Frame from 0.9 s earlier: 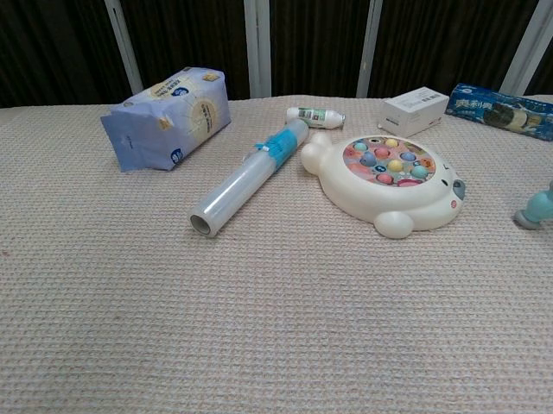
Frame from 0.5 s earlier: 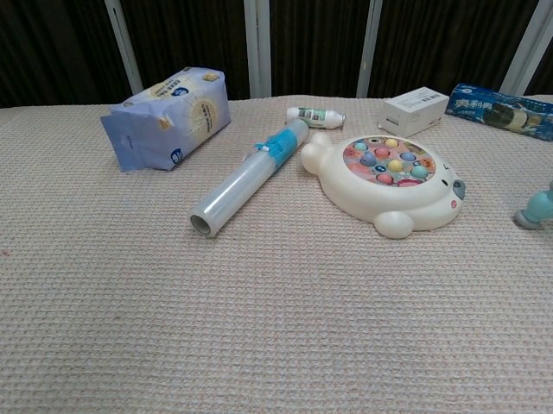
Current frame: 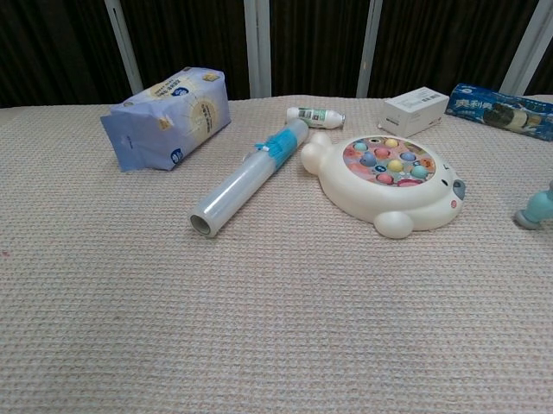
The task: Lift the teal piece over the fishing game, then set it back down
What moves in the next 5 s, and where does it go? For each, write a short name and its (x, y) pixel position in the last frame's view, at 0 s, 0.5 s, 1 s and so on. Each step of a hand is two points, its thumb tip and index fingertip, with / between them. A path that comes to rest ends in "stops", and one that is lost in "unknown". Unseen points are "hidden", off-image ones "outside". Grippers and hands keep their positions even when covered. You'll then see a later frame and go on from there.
teal toy hammer: (543, 207) (543, 207) (543, 207) (543, 207) (543, 207) (545, 204) (545, 200) (544, 150) (499, 111) (456, 135) (441, 145)
five-fingered robot hand: outside outside outside outside outside outside outside outside (502, 122)/(494, 97) (461, 139)/(449, 118) (446, 149)/(434, 129)

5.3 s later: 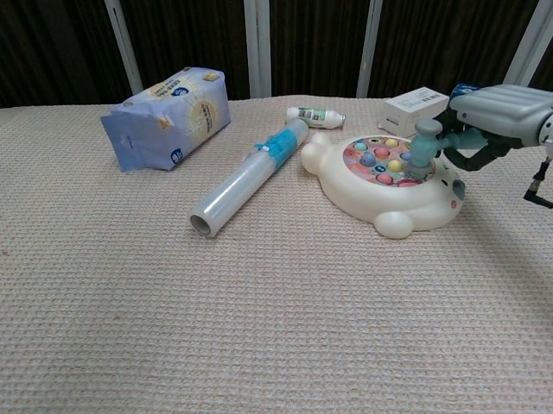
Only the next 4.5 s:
teal toy hammer: (443, 146) (446, 134) (445, 148) (467, 134) (531, 156) (545, 189) (546, 202) (548, 209) (546, 203) (545, 201)
five-fingered robot hand: (448, 151)/(436, 130) (451, 143)/(440, 122) (449, 156)/(440, 135) (472, 144)/(463, 126) (540, 167)/(537, 147) (550, 198)/(551, 177) outside (551, 217)/(547, 193) (551, 214)/(539, 186) (551, 212)/(537, 183)

